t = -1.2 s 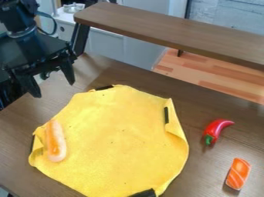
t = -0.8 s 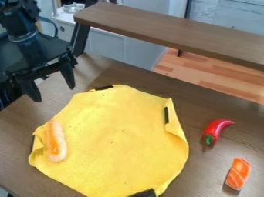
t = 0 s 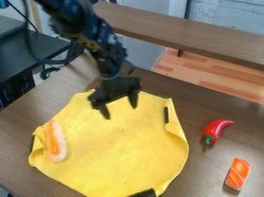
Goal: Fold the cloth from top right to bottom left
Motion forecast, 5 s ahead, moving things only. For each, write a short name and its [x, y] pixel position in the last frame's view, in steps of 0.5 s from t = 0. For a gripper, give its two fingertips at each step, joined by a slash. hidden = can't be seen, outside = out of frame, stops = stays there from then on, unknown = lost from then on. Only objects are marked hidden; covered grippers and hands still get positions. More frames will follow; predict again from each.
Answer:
toy hot dog: [56, 141] [56, 141] [56, 141] [56, 141] [56, 141] [56, 141] [56, 141] [56, 141] [57, 141] [60, 140] [61, 140]
black robot gripper: [108, 118]/[135, 108] [140, 112]/[163, 102] [152, 116]/[169, 109] [164, 121]/[175, 115] [163, 116]/[173, 110] [159, 108]/[169, 103] [158, 108]/[174, 101] [159, 116]/[180, 108] [161, 123]/[179, 117] [162, 114]/[169, 111] [144, 108]/[148, 107]

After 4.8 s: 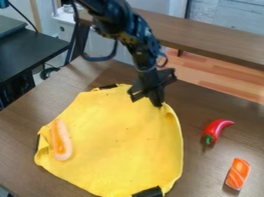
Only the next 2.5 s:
yellow cloth: [114, 140] [103, 143] [93, 142] [84, 141] [76, 145] [69, 148]
black robot gripper: [157, 107]/[161, 105] [124, 112]/[128, 111] [86, 121]/[91, 118] [62, 125]/[71, 121] [46, 129]/[62, 124] [33, 132]/[54, 125]

